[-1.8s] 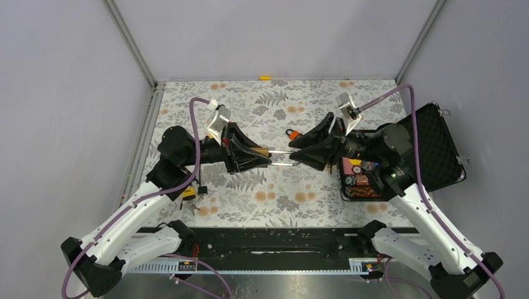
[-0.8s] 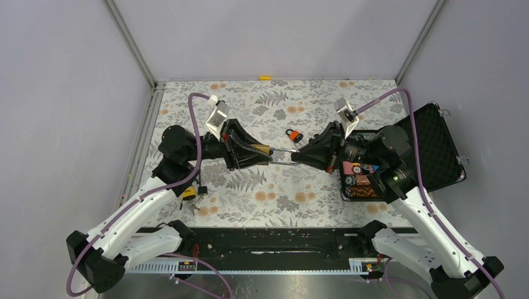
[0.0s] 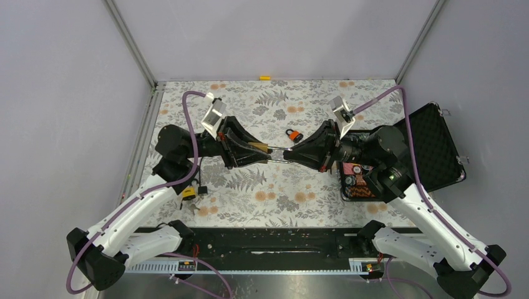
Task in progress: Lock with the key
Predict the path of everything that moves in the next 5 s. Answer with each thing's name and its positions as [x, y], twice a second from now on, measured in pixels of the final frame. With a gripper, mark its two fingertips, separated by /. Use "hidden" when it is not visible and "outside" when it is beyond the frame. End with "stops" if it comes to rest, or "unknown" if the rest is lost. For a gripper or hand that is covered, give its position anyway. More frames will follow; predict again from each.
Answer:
brass padlock: [267, 153] [265, 151] [277, 170] [275, 176] [274, 179] [273, 174] [270, 140] [266, 127] [262, 122] [258, 129] [256, 131]
robot's left gripper: [277, 153]/[276, 157] [271, 146]/[272, 160] [269, 151]/[275, 170] [279, 179]/[279, 186] [279, 177]/[279, 186] [279, 177]/[279, 180] [272, 137]/[275, 140] [267, 118]/[269, 120] [266, 118]/[268, 120] [260, 125]/[262, 128] [256, 125]/[258, 127]
robot's right gripper: [280, 154]/[280, 154] [281, 148]/[281, 148] [288, 165]/[288, 165] [286, 171]/[286, 171] [286, 174]/[286, 174] [281, 169]/[284, 160] [278, 146]/[285, 137] [263, 148]/[267, 141] [263, 136]/[263, 136] [261, 148]/[261, 148] [258, 150]/[258, 150]

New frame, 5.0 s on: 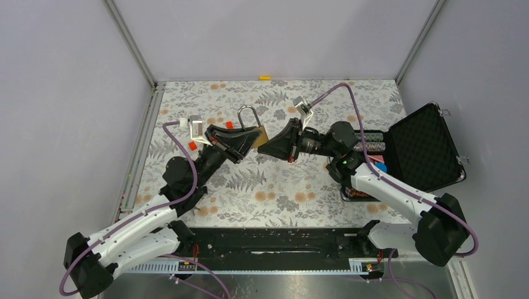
brass padlock: [255, 131] [253, 141] [215, 119] [230, 106] [243, 120] [257, 135] [260, 139] stops
black cable lock: [203, 174] [203, 174] [203, 174] [203, 174] [203, 174] [203, 174] [203, 174] [203, 174] [203, 174] [206, 174] [214, 173]
robot's left gripper: [256, 125]/[258, 127] [254, 135]/[256, 137] [218, 113]/[221, 116] [241, 103]/[245, 103] [268, 147]/[271, 146] [262, 140]/[265, 139] [252, 141]/[263, 136] [216, 147]/[236, 139] [196, 181]/[218, 171] [199, 188]/[218, 179] [209, 189]/[222, 184]
robot's right gripper: [257, 150]/[257, 150] [259, 159]/[259, 159] [266, 176]/[266, 176] [274, 153]/[274, 153] [281, 153]/[281, 153] [271, 141]/[271, 141] [265, 134]/[273, 137] [264, 140]/[275, 142] [253, 164]/[263, 165] stops

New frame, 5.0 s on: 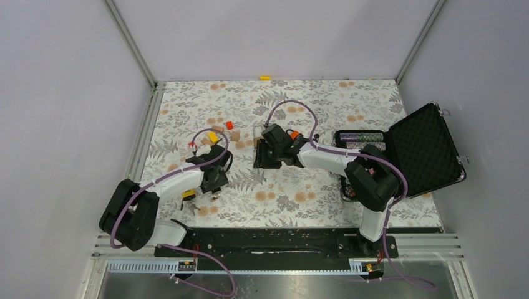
black cable lock: [215, 173] [220, 166] [230, 157] [241, 155] [245, 151] [256, 130] [262, 132] [265, 134] [266, 135] [262, 135] [260, 141]
robot's left gripper: [210, 189]/[221, 184] [214, 189]/[221, 186] [227, 173]/[234, 172] [237, 167]/[244, 168] [237, 163]/[254, 166] [245, 154]/[259, 160] [253, 151]/[266, 157] [263, 152]/[268, 154] [267, 155]/[269, 156] [258, 152]/[262, 154] [252, 159]/[255, 162]
robot's right gripper: [255, 166]/[264, 166] [256, 164]/[265, 165] [246, 151]/[257, 156] [239, 147]/[248, 152] [239, 144]/[239, 144] [248, 128]/[248, 128] [254, 131]/[254, 131] [260, 129]/[260, 129] [261, 128]/[261, 128] [267, 128]/[279, 129] [296, 131]/[311, 122]

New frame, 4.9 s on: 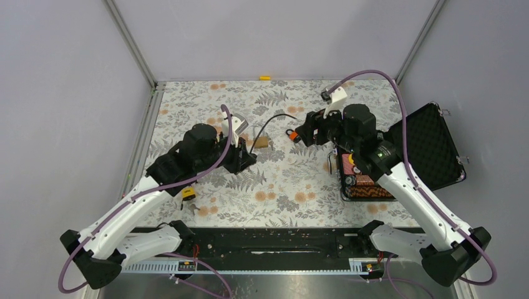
black cable lock: [260, 140] [260, 149] [259, 150] [258, 149] [256, 150] [256, 149] [256, 148] [255, 148] [255, 148] [253, 150] [250, 139]
robot's left gripper: [252, 157]/[256, 160] [251, 166]/[254, 169] [251, 169]/[254, 172] [252, 165]/[255, 169] [260, 161]/[262, 166] [260, 158]/[262, 162] [259, 158]/[261, 162] [260, 158]/[262, 163] [258, 159]/[260, 163] [257, 157]/[260, 162] [256, 152]/[258, 156]
robot's right gripper: [296, 129]/[311, 122] [291, 135]/[302, 126] [286, 136]/[290, 131] [277, 143]/[277, 143] [261, 147]/[261, 147] [261, 147]/[261, 147] [262, 145]/[262, 145] [261, 144]/[261, 144] [260, 143]/[260, 143] [257, 149]/[257, 149] [257, 145]/[258, 142]

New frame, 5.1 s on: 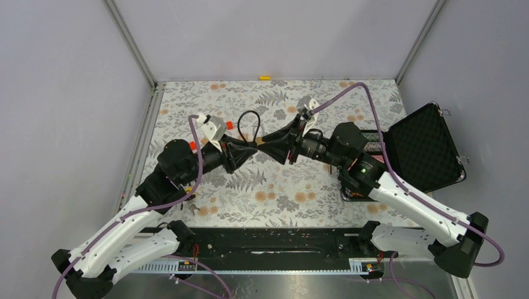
black cable lock: [249, 134] [246, 126] [245, 128] [245, 130] [246, 131] [246, 127] [246, 124] [247, 122] [246, 122] stops
robot's left gripper: [253, 144]/[256, 148] [258, 135]/[261, 138] [265, 133]/[266, 137] [260, 142]/[260, 148] [262, 145]/[261, 150] [262, 141]/[262, 147] [263, 137]/[263, 142] [262, 135]/[263, 140] [258, 124]/[260, 126] [254, 137]/[256, 141] [255, 138]/[257, 142]
robot's right gripper: [258, 145]/[262, 138] [263, 160]/[267, 142] [253, 157]/[254, 145] [261, 163]/[256, 152] [259, 160]/[255, 153] [255, 160]/[252, 155] [253, 159]/[251, 153] [251, 154]/[250, 153] [252, 142]/[255, 138] [251, 159]/[255, 148] [251, 166]/[249, 151]

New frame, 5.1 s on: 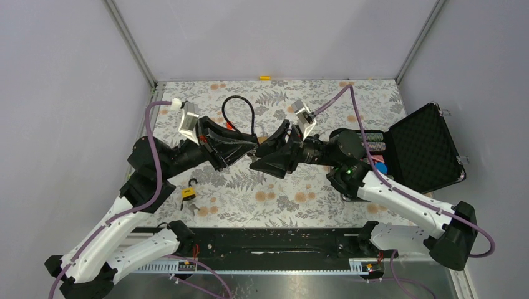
black cable lock: [243, 125] [241, 125] [238, 133] [235, 146] [239, 142] [238, 138] [235, 134] [233, 128] [233, 120] [233, 113] [233, 112]
robot's left gripper: [255, 137]/[257, 142] [255, 136]/[257, 141] [252, 139]/[254, 143] [250, 151]/[252, 155] [249, 144]/[253, 146] [250, 146]/[253, 147] [238, 132]/[240, 132] [236, 130]/[238, 131] [242, 129]/[243, 131] [243, 137]/[250, 144] [245, 131]/[251, 139]
robot's right gripper: [249, 164]/[248, 152] [246, 152]/[246, 151] [246, 156]/[246, 156] [251, 167]/[251, 167] [252, 160]/[252, 160] [255, 162]/[255, 162] [254, 163]/[254, 163] [251, 159]/[251, 159] [246, 159]/[246, 159] [245, 146]/[245, 146] [244, 147]/[244, 147]

